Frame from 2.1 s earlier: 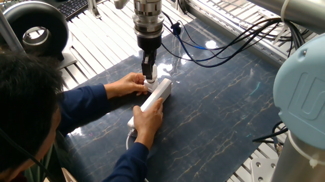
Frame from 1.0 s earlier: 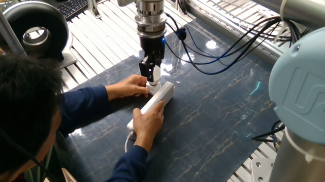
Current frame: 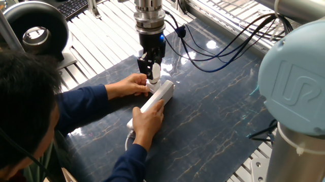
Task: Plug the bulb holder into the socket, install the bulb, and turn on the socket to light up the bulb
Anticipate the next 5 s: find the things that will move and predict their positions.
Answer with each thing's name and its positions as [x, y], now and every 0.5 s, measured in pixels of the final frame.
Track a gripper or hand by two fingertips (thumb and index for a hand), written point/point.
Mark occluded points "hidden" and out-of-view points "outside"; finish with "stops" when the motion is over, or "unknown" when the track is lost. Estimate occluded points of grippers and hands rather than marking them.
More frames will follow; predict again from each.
white light bulb: [154, 73] [153, 73] [151, 71] [151, 70] [150, 70] stops
hand on the right: [136, 107]/[162, 100] [137, 107]/[163, 99] [139, 106]/[163, 98] [141, 106]/[165, 96] stops
gripper: [146, 82]/[155, 73] [142, 78]/[153, 66] [142, 72]/[151, 59] [137, 71]/[147, 57] [140, 69]/[145, 53] [144, 69]/[145, 55] [145, 69]/[140, 54] [146, 68]/[134, 54] [149, 72]/[134, 59] [154, 72]/[137, 61] [155, 72]/[139, 61]

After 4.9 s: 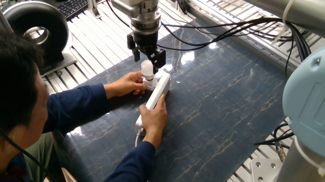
gripper: [155, 72]/[138, 61] [155, 73]/[139, 62] [156, 75]/[140, 64] [155, 76]/[141, 66] [155, 77]/[142, 67] [152, 76]/[145, 71] [148, 73]/[147, 73] [148, 74]/[148, 74] [148, 76]/[148, 76] [149, 77]/[149, 76] [150, 78]/[150, 78]

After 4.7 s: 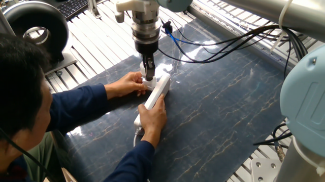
gripper: [149, 77]/[149, 77] [150, 79]/[150, 79] [150, 81]/[150, 81] [152, 82]/[152, 82] [152, 82]/[153, 81] [144, 84]/[155, 71] [145, 82]/[153, 67] [145, 80]/[152, 65] [144, 75]/[150, 60] [142, 64]/[145, 52] [139, 47]/[139, 39]

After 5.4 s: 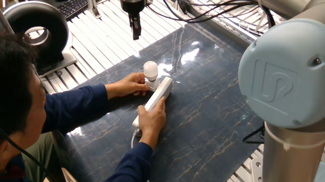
white power strip: [153, 103] [153, 103] [153, 103] [152, 103] [152, 103] [152, 103] [150, 101] [149, 100] stops
hand on the right: [141, 106]/[164, 97] [141, 106]/[164, 97] [140, 106]/[164, 97] [140, 106]/[164, 97] [140, 106]/[164, 97] [140, 105]/[164, 97] [137, 104]/[161, 96] [135, 102]/[160, 95] stops
gripper: [136, 40]/[134, 30] [135, 39]/[131, 28] [136, 42]/[132, 29] [138, 50]/[134, 37] [140, 50]/[133, 38] [138, 51]/[131, 40] [145, 58]/[136, 46] [150, 66]/[140, 52] [152, 70]/[141, 56] [152, 75]/[141, 61] [152, 78]/[142, 65]

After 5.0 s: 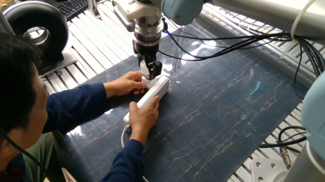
white light bulb: [147, 69] [148, 70] [148, 70] [148, 70] [148, 71] [148, 71] [148, 72] [150, 73] [152, 75] [155, 76] [155, 76]
white bulb holder: [149, 82] [149, 82] [149, 82] [149, 83] [149, 83] [149, 83] [150, 84] [151, 85] [153, 87] [154, 88] [155, 89]
white power strip: [147, 100] [147, 100] [147, 100] [147, 100] [147, 100] [147, 101] [148, 101] [149, 102] [151, 104] stops
hand on the left: [146, 85]/[143, 74] [146, 85]/[143, 74] [146, 85]/[143, 74] [146, 86]/[143, 74] [146, 87]/[143, 74] [147, 87]/[143, 75] [148, 88]/[144, 75] [149, 89]/[145, 76] [151, 91]/[146, 78] [152, 93]/[147, 80] [153, 94]/[148, 81]
hand on the right: [133, 102]/[158, 96] [133, 102]/[158, 96] [132, 102]/[158, 96] [132, 102]/[158, 95] [132, 102]/[158, 95] [132, 102]/[158, 95] [133, 102]/[160, 95] [135, 103]/[161, 97] [136, 105]/[163, 99] stops
gripper: [152, 78]/[142, 66] [152, 79]/[144, 68] [151, 79]/[146, 72] [150, 74]/[149, 74] [149, 76]/[149, 76] [150, 78]/[150, 78] [151, 81]/[151, 81] [152, 83]/[152, 83] [153, 84]/[153, 84] [153, 86]/[153, 86] [152, 89]/[156, 84]

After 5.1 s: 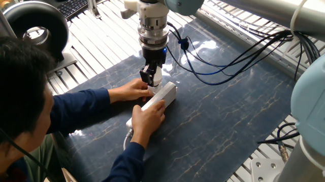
white light bulb: [155, 76] [155, 76] [154, 76] [153, 76] [152, 75] [151, 75] [150, 75] stops
gripper: [151, 90]/[157, 83] [148, 89]/[157, 78] [148, 87]/[156, 73] [151, 85]/[155, 70] [152, 83]/[150, 65] [149, 81]/[142, 65] [150, 84]/[139, 70] [154, 84]/[140, 71] [155, 82]/[140, 71] [156, 81]/[142, 72] [152, 79]/[146, 75]

